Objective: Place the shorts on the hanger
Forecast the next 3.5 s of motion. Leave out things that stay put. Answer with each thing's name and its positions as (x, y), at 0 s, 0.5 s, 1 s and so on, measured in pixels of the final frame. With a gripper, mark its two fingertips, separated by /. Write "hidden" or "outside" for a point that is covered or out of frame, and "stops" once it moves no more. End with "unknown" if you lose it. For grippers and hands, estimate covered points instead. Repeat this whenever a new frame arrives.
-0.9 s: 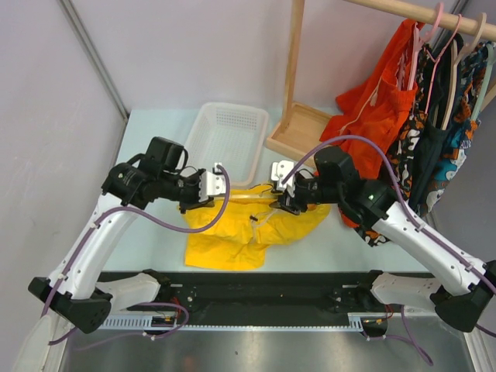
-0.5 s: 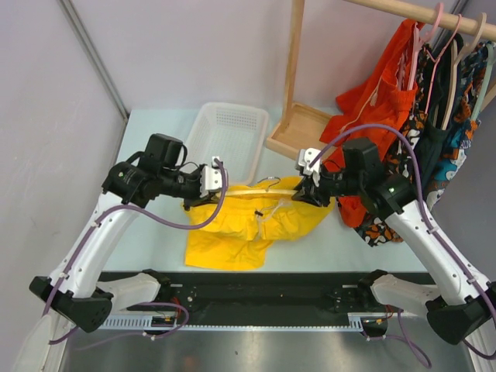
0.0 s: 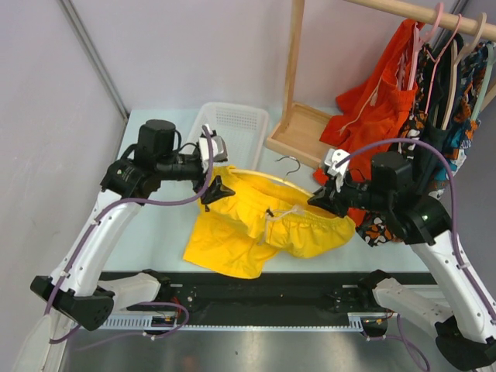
yellow shorts: (260, 222) (288, 208) (328, 156) (339, 119) (339, 108) (341, 116) stops
cream hanger with metal hook: (278, 181) (322, 156) (365, 95) (384, 45) (385, 37) (385, 43) stops
robot's left gripper: (227, 161)/(235, 191) (220, 140)/(234, 170) (219, 144)/(232, 174) (217, 152)/(231, 182) (219, 156)/(232, 185) (218, 159)/(232, 185) (202, 153)/(220, 168) (177, 165)/(200, 172)
robot's right gripper: (310, 198)/(310, 197) (345, 183)/(347, 183) (377, 124)/(378, 124) (383, 77)/(384, 77) (380, 61)/(382, 61) (367, 59)/(390, 64) (375, 68)/(414, 67) (322, 166)/(348, 152)

